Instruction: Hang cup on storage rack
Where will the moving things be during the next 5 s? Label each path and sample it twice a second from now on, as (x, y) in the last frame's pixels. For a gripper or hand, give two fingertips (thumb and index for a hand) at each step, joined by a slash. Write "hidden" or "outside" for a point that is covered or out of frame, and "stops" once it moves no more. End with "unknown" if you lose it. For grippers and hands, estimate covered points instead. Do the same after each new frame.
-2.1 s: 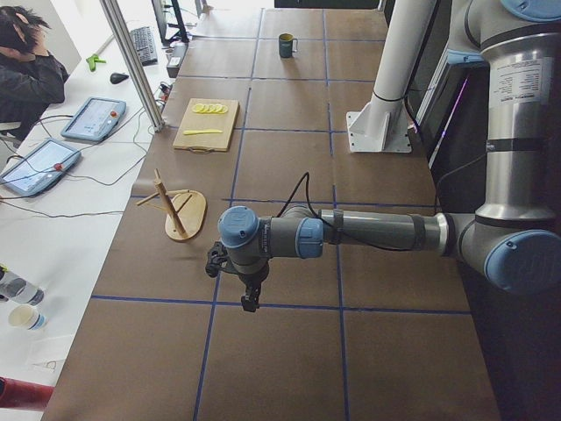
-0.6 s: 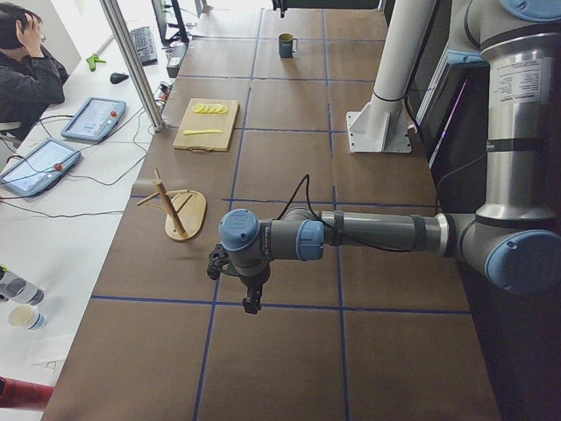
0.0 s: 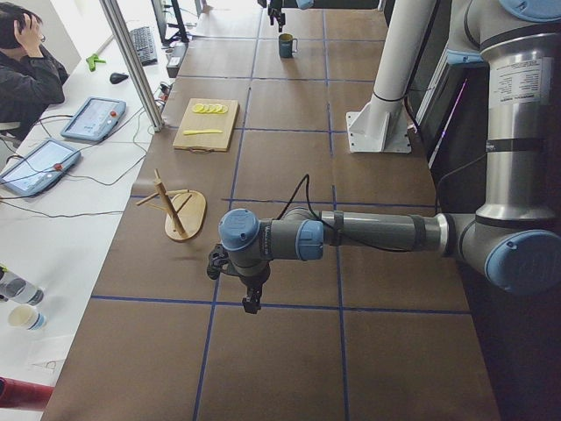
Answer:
dark teal cup: (287, 46) (287, 46) (287, 46) (283, 47) (277, 49) (271, 57) (271, 79) (276, 99) (279, 113) (281, 121) (281, 122)
robot's right gripper: (281, 34)/(273, 28) (283, 41)/(276, 35) (284, 45)/(278, 39) (281, 44)/(280, 43) (277, 43)/(277, 43) (271, 54)/(271, 54) (273, 76)/(273, 76) (279, 99)/(280, 99) (285, 115)/(285, 114) (286, 117)/(286, 117) (282, 118)/(288, 112)

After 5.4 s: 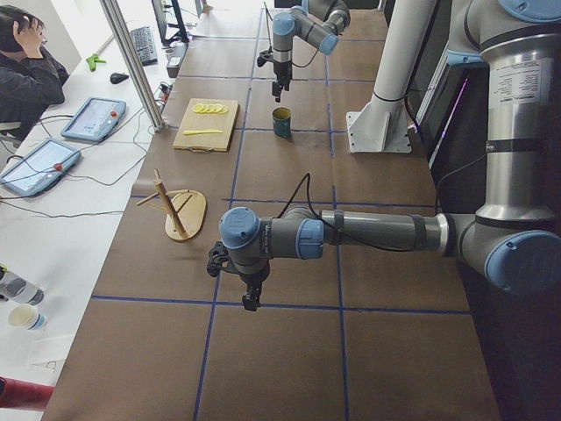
robot's left gripper: (257, 305)/(265, 275) (256, 305)/(265, 275) (253, 303)/(263, 273) (246, 298)/(257, 269) (235, 290)/(248, 262) (226, 272)/(242, 246) (227, 224)/(249, 208) (237, 192)/(258, 180) (253, 169)/(273, 160) (272, 146)/(292, 139) (281, 135)/(300, 128)
robot's right gripper: (278, 102)/(286, 92) (268, 66)/(272, 56) (268, 38)/(267, 29) (282, 20)/(279, 12) (293, 13)/(290, 6) stops

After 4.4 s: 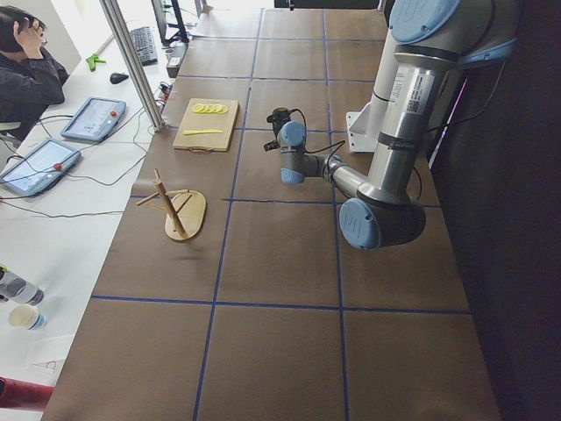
dark teal cup: (281, 122) (281, 122) (281, 122) (281, 122) (281, 121) (275, 117) (266, 111) (250, 108) (224, 111) (202, 113) (179, 114)
robot's left gripper: (271, 148)/(290, 141) (280, 136)/(299, 129) (282, 134)/(300, 128) (282, 133)/(298, 128) (284, 133)/(292, 130) (285, 130)/(289, 128) (281, 119)/(284, 117) (263, 117)/(265, 112) (238, 112)/(237, 107) (212, 102)/(209, 98) (187, 101)/(182, 98)

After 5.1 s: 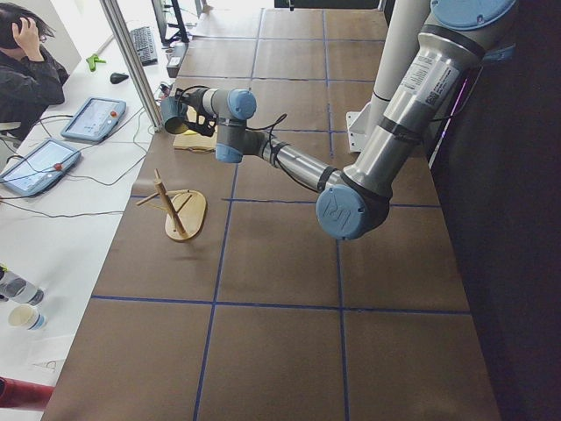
dark teal cup: (174, 115) (164, 133) (154, 150) (157, 157) (159, 164) (161, 171) (159, 175) stops
human hand: (14, 35)/(15, 22) (16, 37)/(15, 24) (19, 40)/(16, 27) (29, 45)/(25, 33) (42, 43)/(42, 31) (55, 41)/(60, 29) (50, 44)/(54, 34) (40, 49)/(40, 43) (34, 53)/(33, 48) (30, 56)/(32, 50) (26, 58)/(31, 52)
robot's left gripper: (181, 102)/(176, 100) (163, 118)/(157, 117) (161, 136)/(156, 136) (164, 144)/(159, 143) (167, 154)/(162, 154) (169, 159)/(163, 159) (170, 164)/(164, 164) (181, 163)/(158, 161) (188, 144)/(165, 137) (206, 132)/(189, 110) (220, 144)/(217, 117)

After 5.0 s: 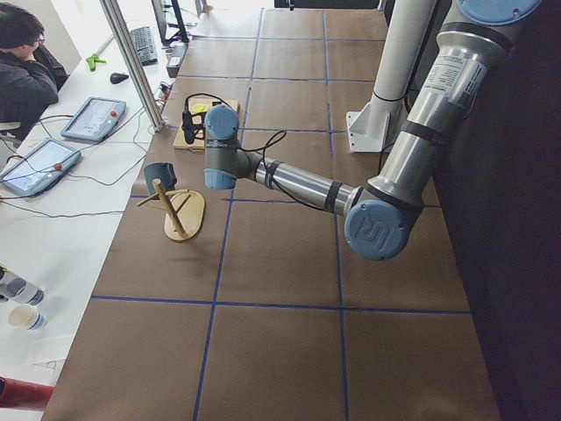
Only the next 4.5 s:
human hand: (26, 58)/(31, 52) (25, 59)/(29, 53) (22, 57)/(25, 49) (19, 55)/(21, 47) stops
robot's left gripper: (219, 142)/(216, 115) (223, 168)/(229, 143) (202, 185)/(215, 162) (190, 228)/(209, 208) (192, 265)/(213, 244) (208, 288)/(222, 261) (221, 294)/(230, 265) (233, 300)/(240, 270) (237, 298)/(244, 268) (246, 303)/(252, 272)

